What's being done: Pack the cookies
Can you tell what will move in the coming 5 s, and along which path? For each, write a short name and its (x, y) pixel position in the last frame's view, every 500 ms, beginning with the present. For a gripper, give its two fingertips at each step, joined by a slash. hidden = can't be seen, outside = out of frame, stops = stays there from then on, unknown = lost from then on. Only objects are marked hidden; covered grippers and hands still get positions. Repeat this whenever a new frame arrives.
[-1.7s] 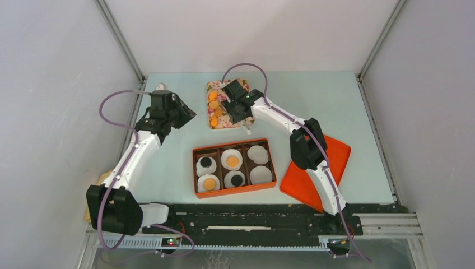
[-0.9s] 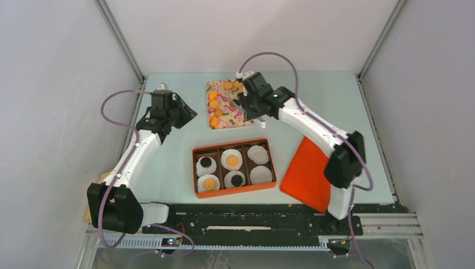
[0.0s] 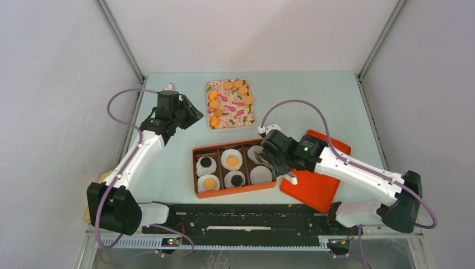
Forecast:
metal tongs: (275, 166) (271, 165) (268, 148) (261, 122) (256, 102) (255, 103) (255, 102) (260, 114) (267, 150) (275, 187) (273, 187)
robot's right gripper: (275, 170)/(283, 166) (269, 169)/(278, 164) (267, 158)/(276, 153) (254, 124)/(262, 120) (257, 108)/(265, 105) (254, 112)/(262, 109) (254, 111)/(261, 108) (256, 116)/(264, 112) (272, 168)/(280, 164) (272, 192)/(280, 187) (270, 191)/(282, 184)

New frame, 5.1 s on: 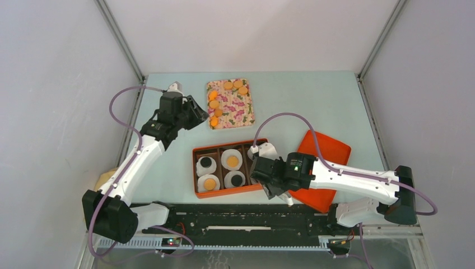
orange box lid: (315, 170) (315, 170) (315, 170) (315, 170) (315, 170) (315, 171) (314, 175) (312, 166) (309, 151) (307, 135) (301, 126)
metal tongs: (273, 187) (275, 156) (279, 128) (282, 109) (281, 106) stops
robot's left gripper: (201, 118)/(208, 114) (201, 118)/(208, 114) (205, 120)/(210, 118) (214, 132)/(214, 132) (219, 139)/(219, 139) (224, 154)/(224, 154) (232, 145)/(232, 145) (230, 142)/(230, 142) (235, 130)/(235, 130) stops
robot's right gripper: (270, 191)/(282, 184) (272, 161)/(279, 158) (276, 97)/(282, 97) (281, 106)/(287, 107) (277, 112)/(293, 112) (288, 91)/(293, 91) (288, 154)/(296, 153) (290, 159)/(296, 160) (284, 142)/(284, 142) (284, 122)/(284, 122) (281, 122)/(281, 122)

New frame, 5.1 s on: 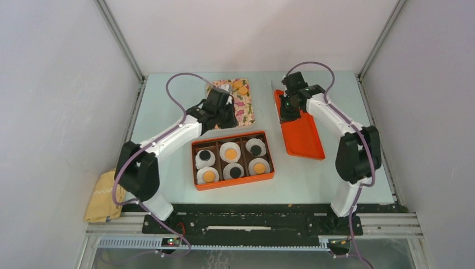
orange box lid: (300, 125) (293, 130) (287, 133) (284, 132) (281, 131) (267, 105) (251, 84) (247, 83) (245, 84) (245, 81) (250, 71)
robot's left gripper: (237, 123)/(237, 123) (246, 106)/(248, 106) (252, 112)/(257, 108) (259, 115)/(261, 113) (264, 120)/(265, 118) (242, 88)/(243, 86) (227, 78)/(227, 76) (219, 78)/(219, 76) (217, 78)/(217, 75) (217, 74)/(217, 72) (217, 71)/(216, 69)
robot's right gripper: (281, 122)/(281, 122) (277, 135)/(277, 135) (271, 135)/(271, 135) (262, 138)/(262, 138) (262, 131)/(268, 127) (269, 135)/(278, 129) (266, 131)/(275, 125) (263, 123)/(269, 119) (256, 124)/(272, 117) (293, 103)/(311, 104) (285, 115)/(296, 120)

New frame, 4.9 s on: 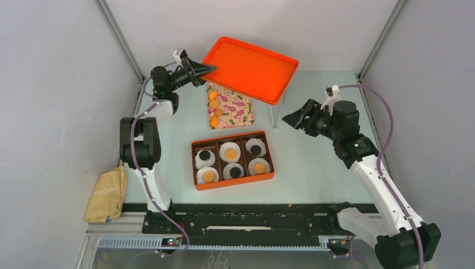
orange box lid: (249, 70) (255, 76) (260, 81) (257, 76) (256, 83) (256, 88) (255, 90) (261, 82) (287, 94) (289, 106) (296, 99)
metal tongs: (278, 104) (278, 104) (278, 104) (278, 104) (278, 104) (278, 104) (278, 104) (278, 104) (278, 104) (268, 105) (265, 106)
robot's left gripper: (217, 70)/(216, 67) (219, 75)/(218, 73) (228, 80)/(227, 77) (225, 72)/(224, 70) (226, 80)/(226, 78) (229, 84)/(229, 82) (228, 84)/(228, 81) (227, 56)/(226, 45) (224, 73)/(226, 63) (229, 89)/(233, 82) (235, 92)/(239, 86)
robot's right gripper: (284, 118)/(296, 123) (290, 109)/(302, 113) (275, 123)/(294, 114) (283, 125)/(296, 114) (278, 123)/(286, 112) (280, 116)/(286, 109) (280, 114)/(284, 111) (280, 109)/(283, 106) (295, 106)/(299, 105) (306, 97)/(308, 98) (320, 91)/(322, 93)

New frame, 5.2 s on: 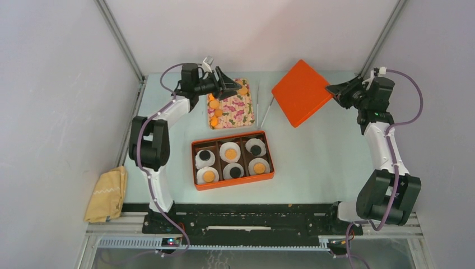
orange box lid: (302, 93) (281, 87) (266, 96) (258, 100) (255, 103) (256, 100) (256, 95) (256, 89) (261, 85) (267, 85) (267, 84)
robot's left gripper: (238, 92)/(242, 86) (251, 96)/(252, 89) (248, 99)/(247, 95) (241, 98)/(241, 96) (237, 101)/(238, 99) (233, 98)/(234, 96) (232, 101)/(236, 97) (229, 107)/(235, 102) (236, 100)/(243, 95) stops
robot's right gripper: (326, 88)/(327, 90) (317, 84)/(317, 86) (301, 92)/(301, 95) (284, 98)/(284, 107) (272, 116)/(273, 124) (270, 114)/(270, 116) (283, 91)/(282, 93) (280, 84)/(279, 86) (285, 82)/(284, 84) (290, 81)/(289, 87) (289, 89)/(289, 91)

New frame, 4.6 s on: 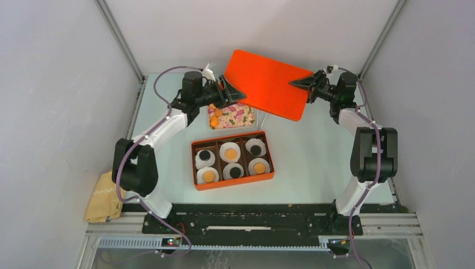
orange cookie box: (232, 161) (232, 161) (232, 161) (232, 161) (232, 161) (232, 162) (232, 161) (234, 161) (237, 160) (242, 159) (251, 156)
orange box lid: (267, 85) (267, 83) (267, 82) (266, 80) (246, 128) (239, 144) (228, 153) (228, 154) (235, 153) (241, 153) (250, 150)
round orange cookie: (259, 168) (259, 168) (259, 168) (259, 168) (259, 168) (259, 168) (259, 169) (261, 169) (264, 167) (269, 165) hidden
robot's left gripper: (239, 101)/(245, 96) (238, 104)/(247, 98) (238, 110)/(249, 107) (233, 130)/(243, 128) (189, 114)/(189, 114) (190, 132)/(190, 132) (189, 129)/(189, 129) (189, 129)/(189, 129) (199, 135)/(199, 135) (219, 153)/(219, 153) (227, 150)/(227, 150)
robot's right gripper: (290, 83)/(289, 89) (289, 87)/(289, 89) (290, 82)/(289, 85) (291, 76)/(290, 78) (264, 114)/(264, 115) (253, 132)/(254, 133) (245, 133)/(246, 134) (242, 137)/(243, 138) (253, 139)/(254, 140) (261, 140)/(262, 142) (270, 138)/(275, 142)

